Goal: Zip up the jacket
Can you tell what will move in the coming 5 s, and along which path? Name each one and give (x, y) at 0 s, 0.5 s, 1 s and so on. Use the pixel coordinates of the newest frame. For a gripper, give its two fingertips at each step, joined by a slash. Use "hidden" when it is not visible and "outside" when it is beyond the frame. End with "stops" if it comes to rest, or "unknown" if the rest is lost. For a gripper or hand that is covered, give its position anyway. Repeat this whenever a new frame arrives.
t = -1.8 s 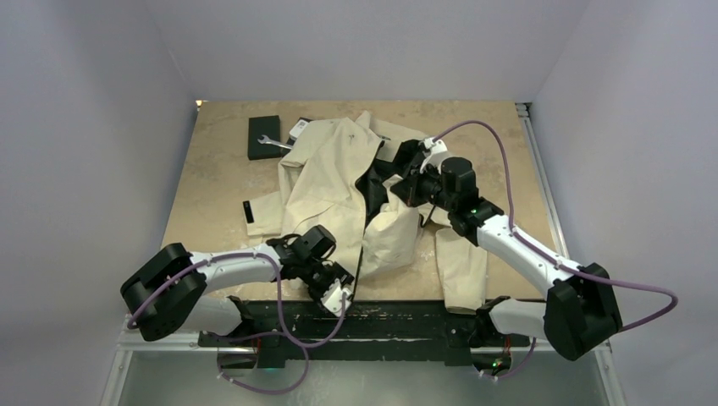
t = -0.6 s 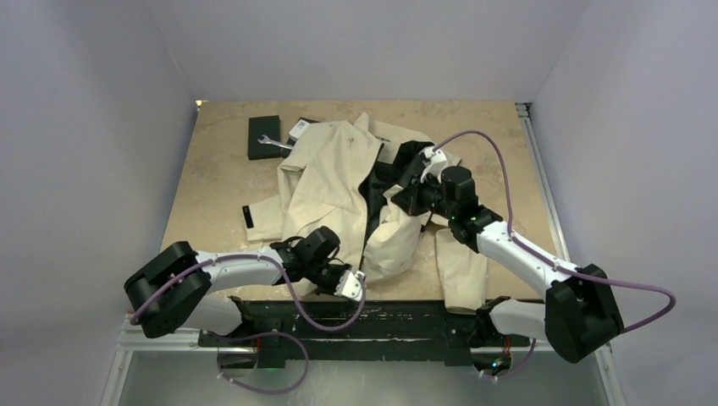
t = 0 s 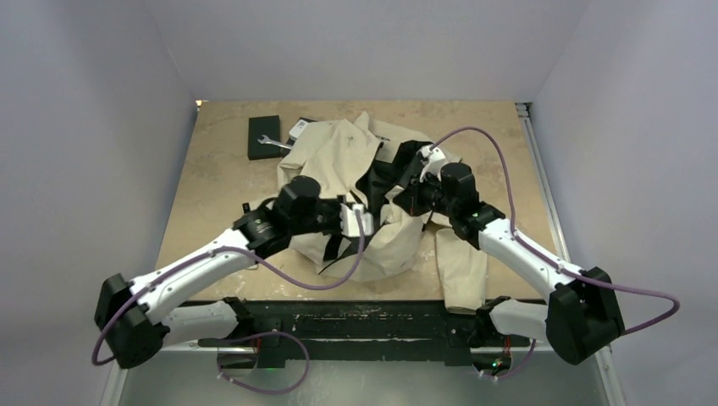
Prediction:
robot's left gripper: (357, 210)/(357, 211) (338, 135)/(339, 137) (343, 167)/(344, 169) (345, 179)/(345, 181) (348, 180)/(349, 181) (343, 171)/(344, 172) stops
robot's right gripper: (395, 198)/(395, 198) (379, 171)/(380, 171) (376, 197)/(376, 196) (374, 193)/(374, 193) stops

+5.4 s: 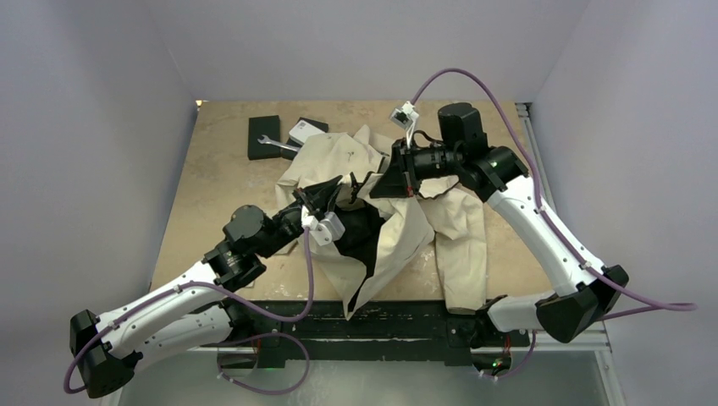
robot's left gripper: (343, 176)/(344, 177) (344, 177)/(345, 178) (345, 180)/(346, 181) (345, 180)/(346, 181) (346, 180)/(346, 182) (350, 191)/(351, 193) stops
robot's right gripper: (370, 193)/(370, 193) (369, 194)/(369, 194) (369, 193)/(369, 193) (370, 194)/(370, 194) (371, 198)/(372, 197) (372, 199)/(372, 199) (377, 208)/(378, 207) stops

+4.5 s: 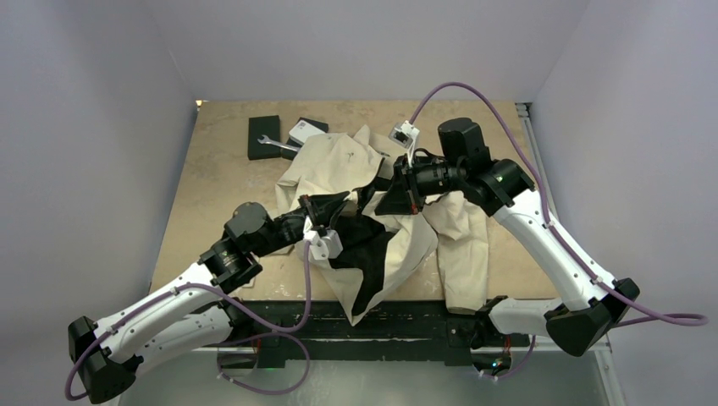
robot's left gripper: (350, 192)/(351, 194) (350, 192)/(351, 194) (350, 192)/(351, 194) (350, 193)/(351, 194) (350, 192)/(351, 194) (351, 194)/(351, 196) (352, 200)/(353, 202) (355, 209)/(355, 211) (355, 214)/(355, 219) (343, 183)/(351, 216) (346, 182)/(355, 210)

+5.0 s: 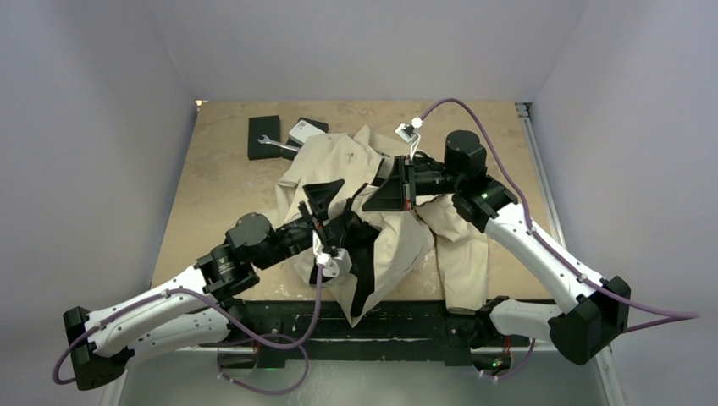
beige jacket with black lining: (380, 218) (378, 218) (371, 225) (369, 233) (369, 231) (372, 190) (376, 162) (378, 182) (378, 191) stops
robot's left gripper: (346, 182)/(355, 210) (345, 178)/(351, 201) (333, 168)/(349, 210) (346, 252)/(330, 287) (320, 289)/(306, 304) (326, 183)/(326, 184) (313, 137)/(314, 138) (345, 234)/(343, 239) (349, 248)/(338, 273) (364, 266)/(348, 284) (364, 263)/(362, 266)
robot's right gripper: (363, 206)/(363, 206) (364, 200)/(364, 200) (367, 197)/(367, 197) (384, 246)/(384, 246) (389, 232)/(390, 232) (410, 120)/(410, 120) (399, 124)/(399, 124) (396, 206)/(396, 205) (391, 232)/(392, 232) stops

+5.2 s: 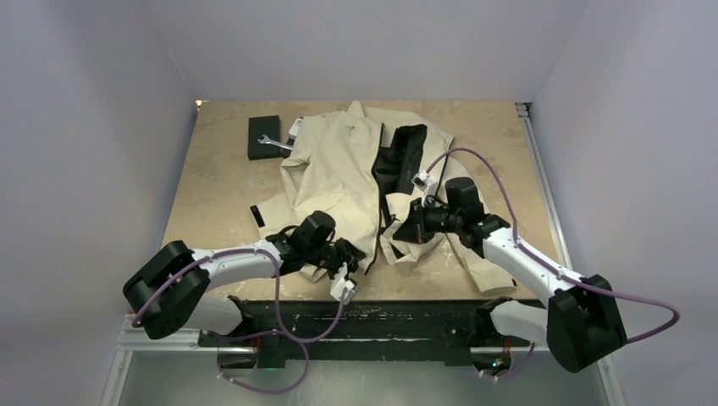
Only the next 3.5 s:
robot's left gripper: (365, 256)/(362, 260) (365, 205)/(365, 206) (357, 204)/(357, 205) stops
robot's right gripper: (393, 236)/(393, 235) (390, 231)/(391, 231) (379, 238)/(379, 238) (378, 234)/(378, 234) stops

